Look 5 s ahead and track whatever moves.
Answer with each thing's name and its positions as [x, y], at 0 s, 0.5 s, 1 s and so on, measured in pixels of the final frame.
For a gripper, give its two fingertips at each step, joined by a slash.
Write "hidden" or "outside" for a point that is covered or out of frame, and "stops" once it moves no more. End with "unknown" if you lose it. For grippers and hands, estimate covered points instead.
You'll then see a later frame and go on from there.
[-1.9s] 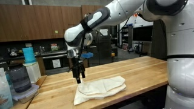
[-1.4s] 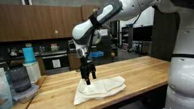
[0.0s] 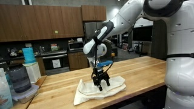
cream cloth: [99, 89] [99, 89] [98, 89] [96, 88] [94, 87] [93, 87] [93, 87] [93, 87] [93, 87] [93, 86] [89, 85]
gripper: [109, 86]/[102, 91] [104, 84]/[98, 90] [100, 83]/[95, 89] [96, 83]/[91, 89] [92, 80]/[87, 86] [87, 77]/[83, 83] [88, 77]/[83, 83] [99, 79]/[93, 85] [106, 81]/[100, 87] [109, 85]/[102, 90] [103, 83]/[97, 88]

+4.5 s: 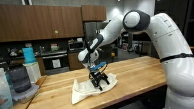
cream cloth: [93, 87] [89, 85] [85, 84] [82, 83] stops
gripper: [109, 85]/[102, 90] [104, 83]/[97, 88] [96, 79]/[91, 84] [95, 74]/[90, 80] [103, 74]/[97, 79] [104, 80]/[96, 83] [106, 77]/[98, 79] [109, 74]/[101, 76] [102, 73]/[95, 75] [101, 72]/[94, 74] [105, 71]/[97, 73]

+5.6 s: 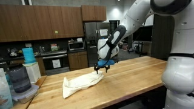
cream cloth: [81, 83] [81, 83] [82, 83] [83, 81] [83, 80] [81, 81] [81, 81] [81, 81] [81, 80] [82, 78] [83, 73]
gripper: [106, 72]/[97, 73] [106, 74]/[98, 75] [105, 75]/[98, 76] [100, 76]/[98, 76] [98, 71]/[97, 71] [97, 70]/[95, 70] [97, 70]/[95, 70] [97, 70]/[95, 70] [97, 70]/[95, 70] [96, 68]/[95, 68] [93, 57]/[91, 57]

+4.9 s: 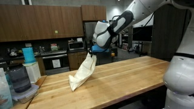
cream cloth: [83, 72] [79, 75] [71, 87] [69, 90] [66, 92] [64, 94] [68, 92] [74, 88] [83, 81] [93, 75] [94, 74]
gripper: [93, 58]/[92, 58] [85, 55]/[83, 55] [83, 67]/[82, 68] [82, 72]/[81, 73] [78, 78]/[77, 79] [76, 84]/[74, 85] [79, 85]/[74, 88] [83, 81]/[75, 85] [90, 76]/[83, 78] [100, 72]/[94, 73] [100, 66]/[93, 66]

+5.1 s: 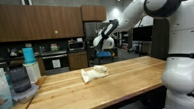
cream cloth: [95, 74] [95, 74] [95, 74] [95, 74] [95, 74] [95, 74] [93, 74] [88, 73] [88, 70] [94, 68] [106, 67]
gripper: [100, 64]/[93, 65] [94, 63]/[86, 64] [89, 68]/[81, 69] [86, 72]/[78, 75] [88, 73]/[80, 77] [88, 74]/[84, 77] [86, 76]/[85, 76] [79, 73]/[78, 73] [79, 65]/[79, 65] [87, 61]/[86, 61] [99, 62]/[98, 62]

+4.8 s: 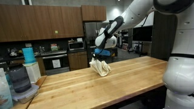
cream cloth: [101, 67] [113, 67] [115, 68] [104, 71] [95, 75] [86, 79] [78, 79] [76, 74] [80, 70] [86, 71] [89, 73]
gripper: [94, 61]/[93, 61] [106, 63]/[105, 63] [108, 64]/[108, 64] [98, 67]/[97, 67] [87, 73]/[86, 73] [78, 80]/[78, 80] [70, 77]/[70, 77] [69, 67]/[68, 67] [78, 58]/[77, 58] [91, 62]/[90, 62] [98, 66]/[97, 66]

